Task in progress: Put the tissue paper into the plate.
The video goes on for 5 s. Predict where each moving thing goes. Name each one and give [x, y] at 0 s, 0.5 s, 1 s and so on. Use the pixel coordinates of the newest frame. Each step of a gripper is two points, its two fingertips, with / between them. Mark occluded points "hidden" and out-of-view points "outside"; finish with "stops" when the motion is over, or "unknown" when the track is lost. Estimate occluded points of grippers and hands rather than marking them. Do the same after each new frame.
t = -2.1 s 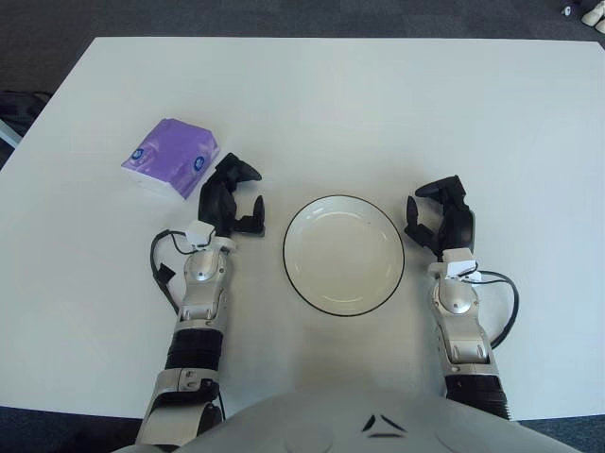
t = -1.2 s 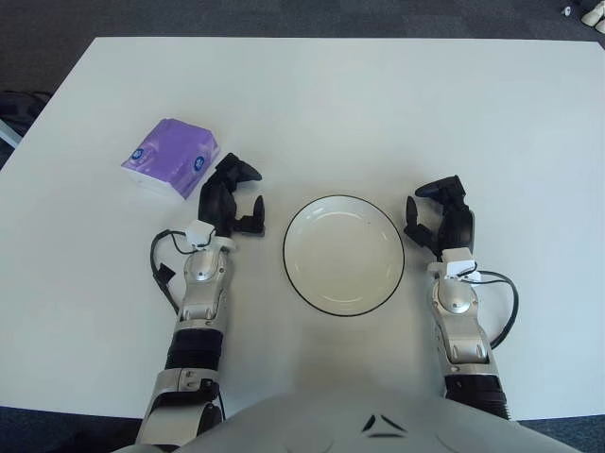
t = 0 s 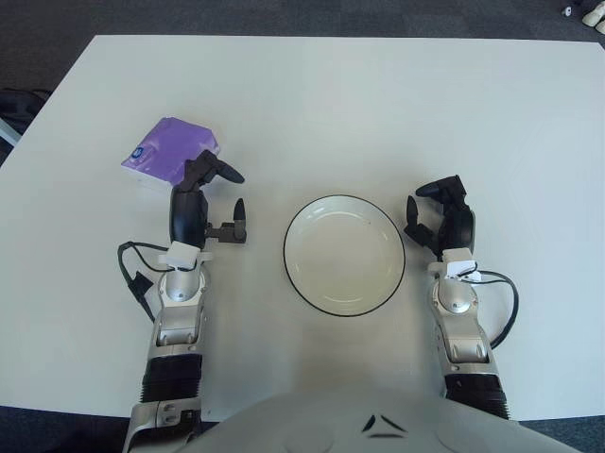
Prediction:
left gripper: [240, 198]/[244, 181] [230, 187]/[235, 172] [211, 173]/[203, 152] [227, 162]/[177, 100] [235, 150]/[176, 76] [232, 152]/[182, 76] [226, 157]/[189, 82] [220, 162]/[197, 88] [189, 159]/[179, 76] [177, 168]/[181, 81] [175, 182]/[196, 95]

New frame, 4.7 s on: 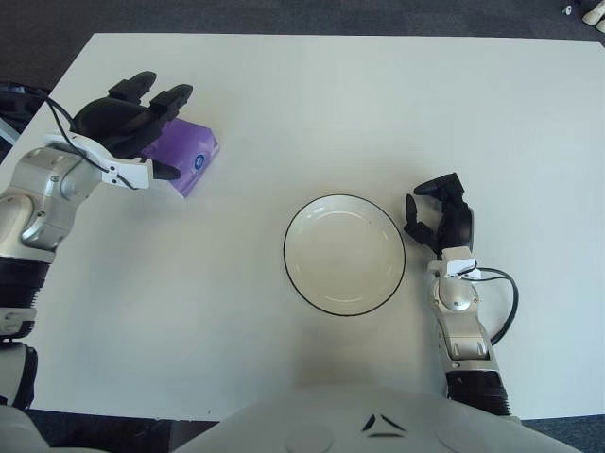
purple tissue pack: [171, 159] [171, 159] [171, 159] [171, 159] [171, 159] [174, 154] [179, 149] [185, 146] [193, 142] stops
left gripper: [181, 175]/[192, 88] [172, 187]/[199, 99] [163, 196]/[203, 115] [158, 199]/[206, 124] [158, 194]/[208, 124] [164, 186]/[209, 117] [170, 180]/[214, 112] [179, 183]/[227, 120] [192, 184]/[240, 126] [199, 183]/[247, 128] [204, 183]/[246, 132]

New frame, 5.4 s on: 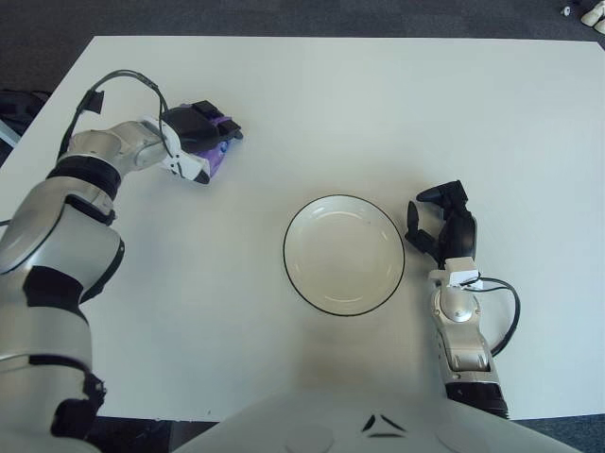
purple tissue pack: [196, 141] [195, 139] [191, 137] [185, 136] [182, 132] [192, 126] [215, 118] [238, 111] [246, 116] [253, 122] [305, 147]
left gripper: [208, 180]/[242, 137] [211, 176]/[231, 146] [211, 172]/[226, 150] [212, 167]/[221, 149] [215, 159]/[220, 140] [227, 151]/[229, 132] [249, 147]/[249, 130] [270, 143]/[269, 128] [273, 151]/[274, 138] [275, 159]/[279, 147] [307, 189]/[319, 184]

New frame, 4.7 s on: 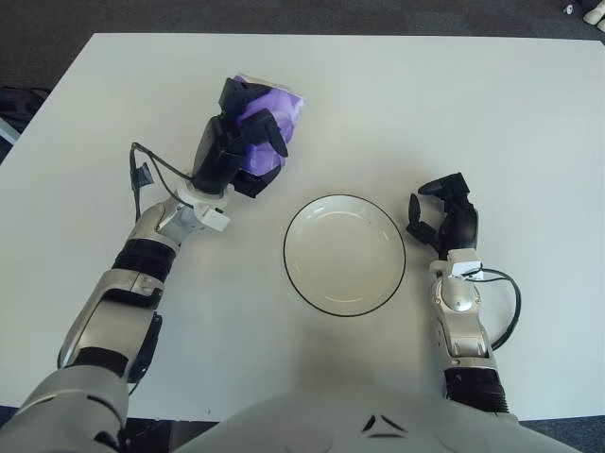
purple tissue pack: [265, 126] [328, 163] [374, 210] [367, 226] [366, 225] [362, 229] [352, 235] [346, 242] [347, 250] [348, 258] [348, 258]
left gripper: [281, 166]/[285, 157] [321, 208]/[336, 205] [350, 260]/[369, 270] [347, 271]/[365, 277] [346, 267]/[364, 275] [340, 269]/[360, 273] [328, 277]/[355, 266] [315, 282]/[362, 255] [305, 278]/[384, 240] [295, 275]/[406, 226] [296, 268]/[402, 210]

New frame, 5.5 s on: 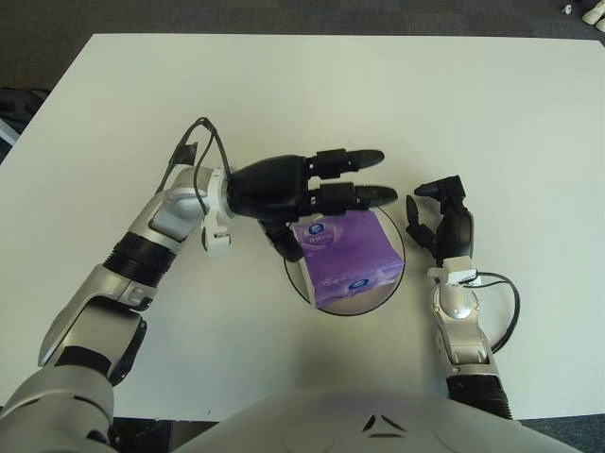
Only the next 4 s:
left gripper: [298, 260]/[397, 195] [272, 191]/[308, 105] [251, 150]/[271, 79] [240, 150]/[249, 100] [240, 152]/[251, 123] [245, 159]/[255, 145] [257, 171]/[263, 162] [264, 179]/[268, 173] [267, 182]/[270, 176]

